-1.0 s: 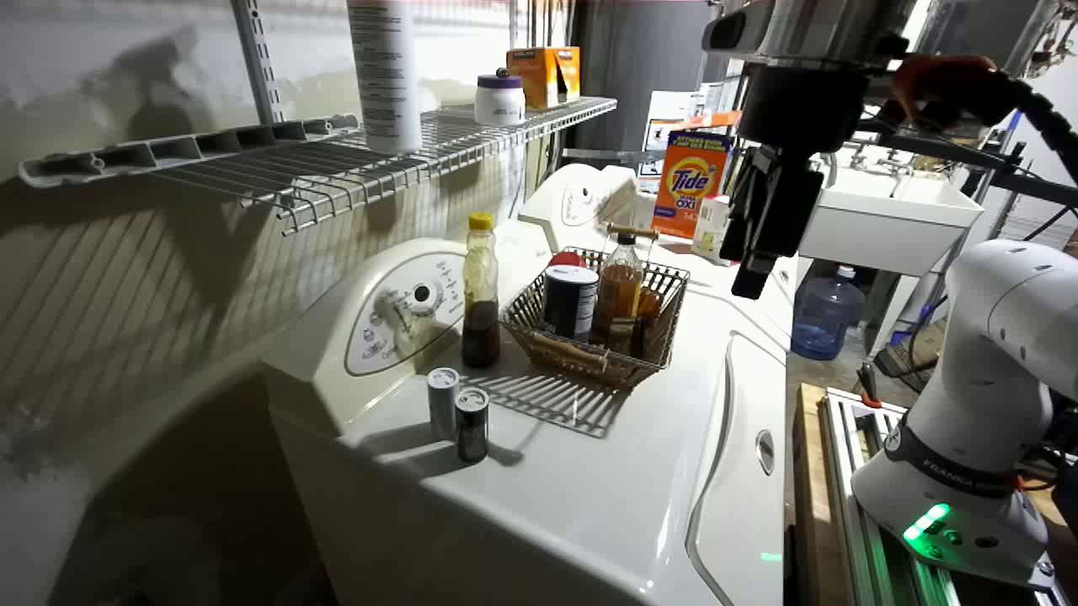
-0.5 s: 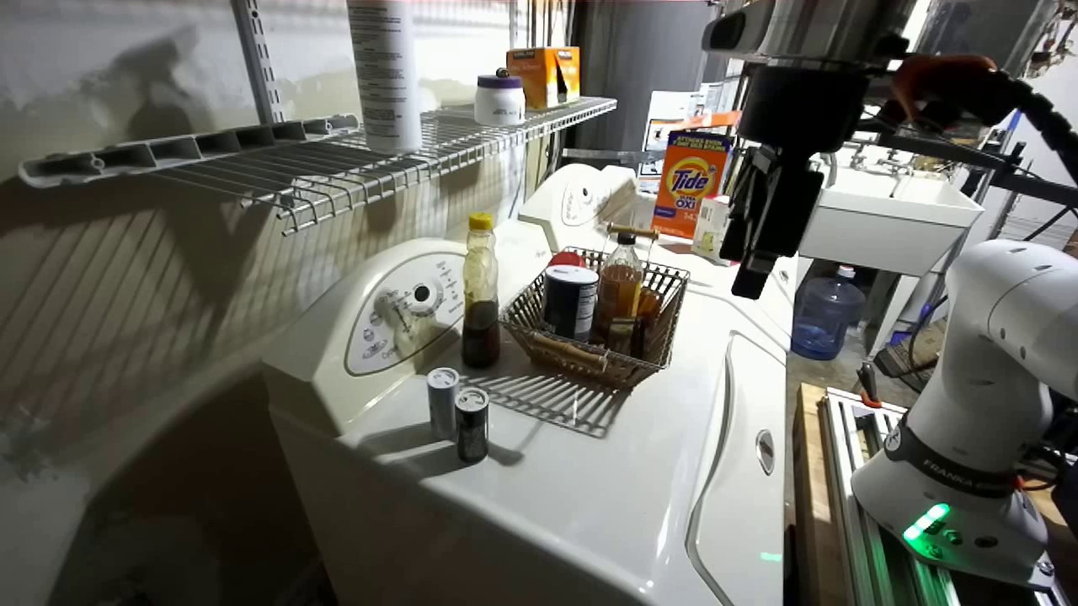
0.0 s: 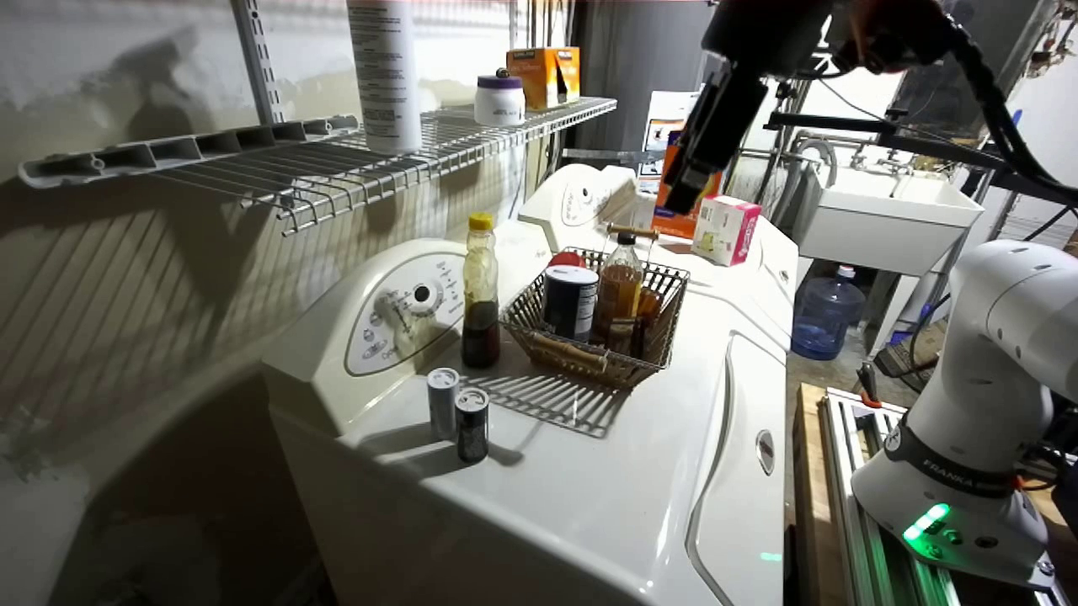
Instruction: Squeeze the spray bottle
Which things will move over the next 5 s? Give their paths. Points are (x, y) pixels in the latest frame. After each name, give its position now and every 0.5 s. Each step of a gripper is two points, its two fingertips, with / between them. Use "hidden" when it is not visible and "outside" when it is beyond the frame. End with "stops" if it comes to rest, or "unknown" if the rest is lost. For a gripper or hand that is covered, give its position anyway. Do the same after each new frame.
gripper: (674, 186)/(676, 209) (599, 61)/(584, 74) outside outside outside outside outside outside outside outside outside

